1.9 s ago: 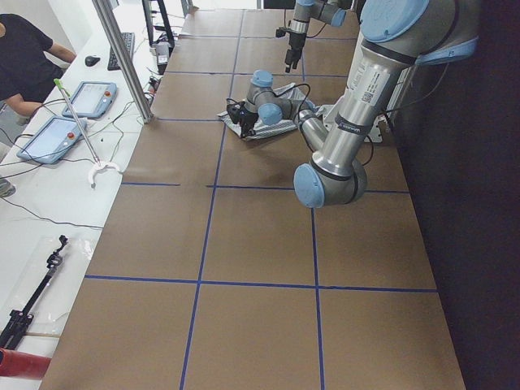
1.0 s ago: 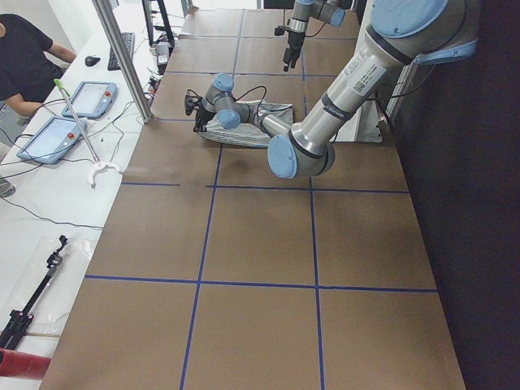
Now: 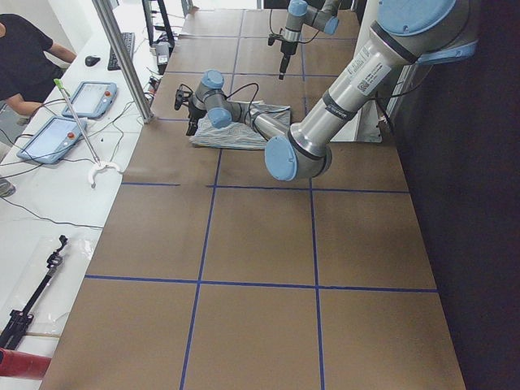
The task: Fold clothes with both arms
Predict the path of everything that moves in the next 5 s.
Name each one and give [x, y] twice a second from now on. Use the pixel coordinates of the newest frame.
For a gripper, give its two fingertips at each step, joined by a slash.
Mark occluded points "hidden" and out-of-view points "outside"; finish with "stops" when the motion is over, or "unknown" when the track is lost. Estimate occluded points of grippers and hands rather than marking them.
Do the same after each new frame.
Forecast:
robot's left gripper: [188, 136]/[190, 120] [201, 136]/[202, 119] [203, 136]/[205, 119] [204, 137]/[205, 120] [204, 137]/[205, 121] [204, 138]/[205, 121] [204, 137]/[205, 121] [204, 137]/[205, 120] [204, 139]/[205, 122] stops
robot's right gripper: [281, 79]/[284, 73] [283, 93]/[282, 84] [289, 106]/[284, 97] [288, 110]/[284, 103] [287, 112]/[283, 106] [288, 112]/[284, 107] [286, 110]/[286, 110] [282, 106]/[282, 106] [283, 102]/[283, 102] [288, 100]/[288, 100] [284, 100]/[283, 97]

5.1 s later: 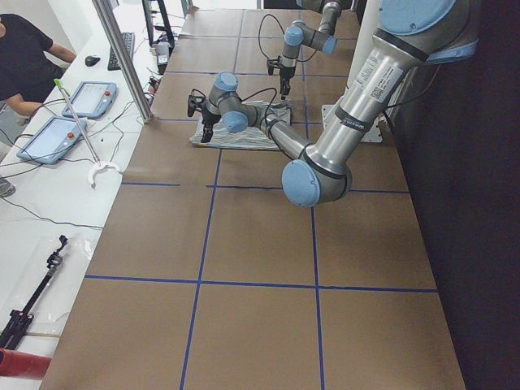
robot's right gripper: [282, 100]/[281, 95] [273, 106]/[269, 95] [273, 110]/[268, 98] [275, 109]/[270, 96] [274, 105]/[270, 93] [274, 87]/[268, 75] [254, 96]/[250, 84] [248, 109]/[244, 96] [251, 111]/[246, 98] [252, 110]/[247, 96] [249, 105]/[244, 92]

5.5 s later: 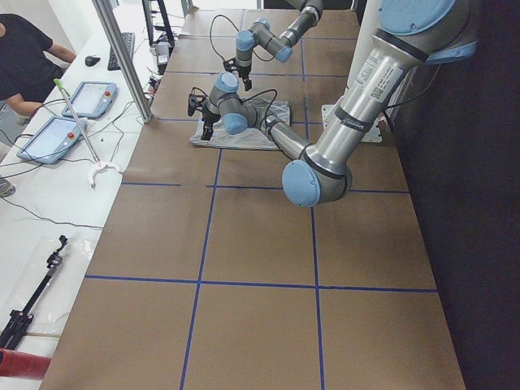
robot's left gripper: [203, 140]/[204, 123] [203, 139]/[204, 121] [204, 139]/[205, 121] [205, 139]/[206, 121] [206, 140]/[207, 122] [207, 138]/[208, 120] [232, 129]/[228, 111] [275, 135]/[265, 122] [294, 148]/[282, 136] [294, 153]/[283, 142] [293, 153]/[284, 143]
robot's right gripper: [247, 92]/[241, 79] [233, 90]/[228, 77] [217, 101]/[213, 88] [217, 108]/[212, 95] [216, 105]/[211, 92] [215, 93]/[210, 81] [231, 81]/[229, 70] [245, 80]/[247, 70] [252, 83]/[254, 73] stops

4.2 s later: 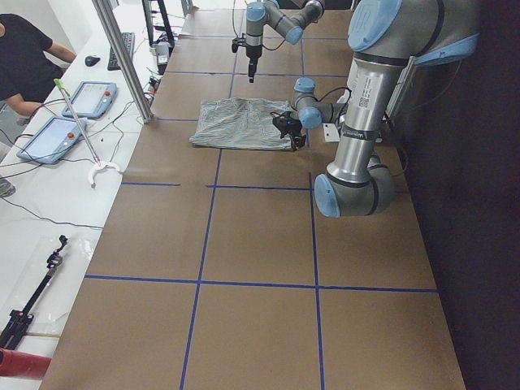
robot's left gripper: [294, 151]/[283, 139] [294, 153]/[283, 142] [293, 152]/[284, 143] [289, 147]/[288, 146] [288, 140]/[288, 140] [285, 139]/[285, 139] stops
robot's right gripper: [252, 83]/[254, 74] [252, 83]/[255, 74] [252, 84]/[255, 74] [252, 84]/[255, 74] [262, 90]/[269, 82] [281, 105]/[292, 97] [285, 113]/[297, 106] [281, 118]/[292, 112] [280, 118]/[292, 112] [282, 118]/[291, 113] [286, 116]/[286, 116]

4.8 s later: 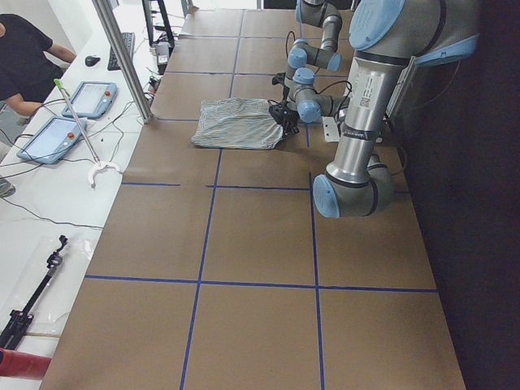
striped shirt: [241, 124] [247, 125] [252, 125] [257, 125] [258, 126] [254, 126] [246, 128] [238, 129] stops
robot's left gripper: [284, 137]/[284, 137] [284, 137]/[284, 137] [292, 136]/[292, 136] [306, 137]/[306, 136] [302, 136]/[302, 136] [288, 134]/[288, 133] [246, 133]/[246, 132] [219, 145]/[216, 136] [219, 148]/[213, 132] [210, 152]/[205, 135] [208, 154]/[204, 136]
robot's right gripper: [285, 117]/[287, 115] [285, 116]/[286, 116] [289, 115]/[289, 114] [299, 113]/[300, 113] [296, 113]/[296, 113] [286, 110]/[286, 110] [249, 108]/[250, 107] [215, 109]/[217, 107] [208, 109]/[214, 102] [211, 112]/[214, 102] [219, 118]/[216, 104]

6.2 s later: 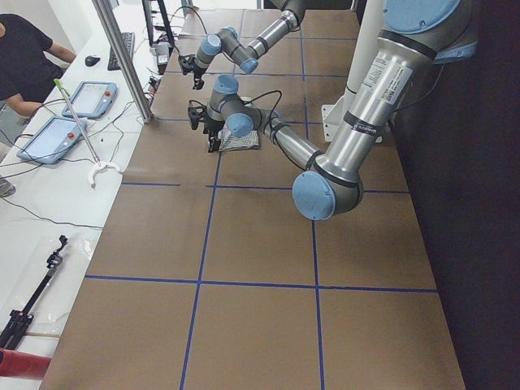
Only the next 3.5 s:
robot's left gripper: [210, 152]/[206, 135] [217, 147]/[211, 131] [228, 132]/[223, 116] [227, 133]/[221, 118] [223, 137]/[218, 122] [211, 141]/[208, 126] [201, 139]/[199, 123] [186, 142]/[187, 124]
robot's right gripper: [194, 89]/[189, 74] [193, 81]/[188, 68] [193, 76]/[190, 65] [193, 74]/[190, 63] [195, 69]/[191, 58] [197, 68]/[193, 58] [197, 63]/[194, 53] [201, 44]/[200, 36]

